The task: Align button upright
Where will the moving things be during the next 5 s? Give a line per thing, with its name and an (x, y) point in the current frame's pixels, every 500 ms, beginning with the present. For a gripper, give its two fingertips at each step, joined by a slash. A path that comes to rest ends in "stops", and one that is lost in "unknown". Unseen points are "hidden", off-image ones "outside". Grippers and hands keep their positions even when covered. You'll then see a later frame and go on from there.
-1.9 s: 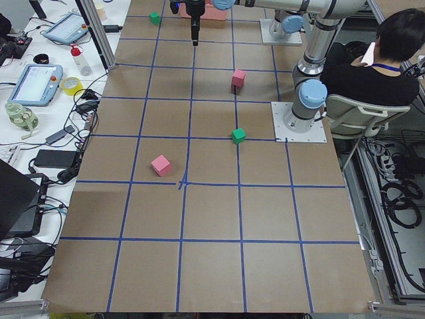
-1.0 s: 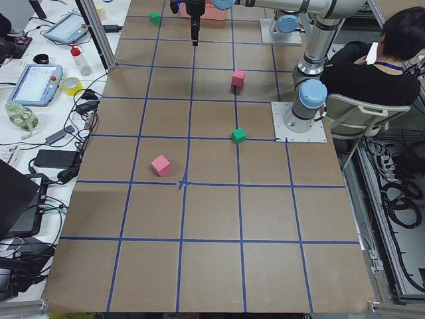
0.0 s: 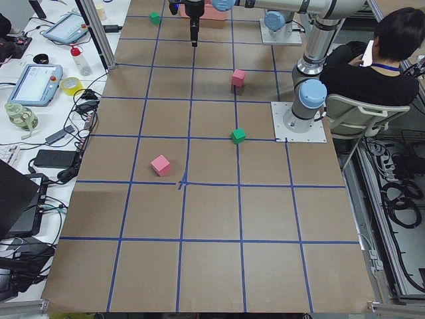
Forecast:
robot's right gripper: outside (200, 3)/outside (201, 6)/outside (202, 7)/outside (202, 9)/(203, 2) (202, 10)/(203, 3) (203, 10)/(204, 6) (202, 5)/(202, 1) outside (188, 2)/outside (187, 26)/(188, 22)

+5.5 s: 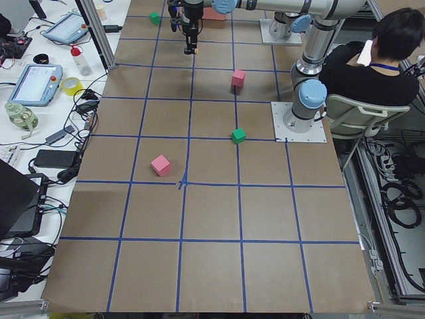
yellow-capped push button: (191, 51) (194, 60) (197, 68) stops
robot's left gripper: (195, 48)/(195, 34) (195, 48)/(195, 35) (195, 49)/(195, 35) (196, 50)/(196, 36) (199, 54)/(198, 40) (199, 60)/(198, 47) (202, 65)/(200, 52) (202, 67)/(200, 56) (200, 70)/(200, 59) (202, 73)/(203, 63) (201, 72)/(202, 64)
robot's right gripper: (191, 55)/(191, 51) (194, 68)/(194, 64) (196, 70)/(196, 66) (198, 70)/(197, 66) (196, 62)/(193, 53) (195, 23)/(194, 14) outside outside stops

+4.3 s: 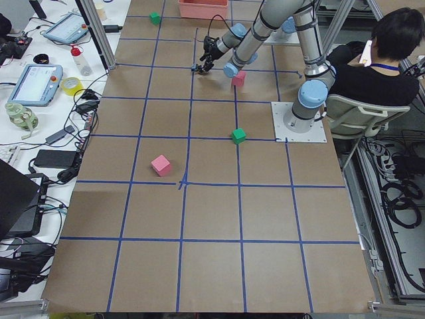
yellow-capped push button: (198, 68) (198, 68) (197, 68) (194, 65) (190, 60) hidden hidden hidden hidden (191, 61) (191, 61)
robot's left gripper: (200, 71)/(201, 61) (202, 73)/(203, 63) (201, 71)/(201, 66) (194, 66)/(195, 62) (193, 60)/(192, 56) (200, 58)/(196, 54) (198, 58)/(192, 55) (197, 59)/(190, 56) (196, 59)/(186, 54) (187, 52)/(174, 43) (185, 53)/(179, 40)

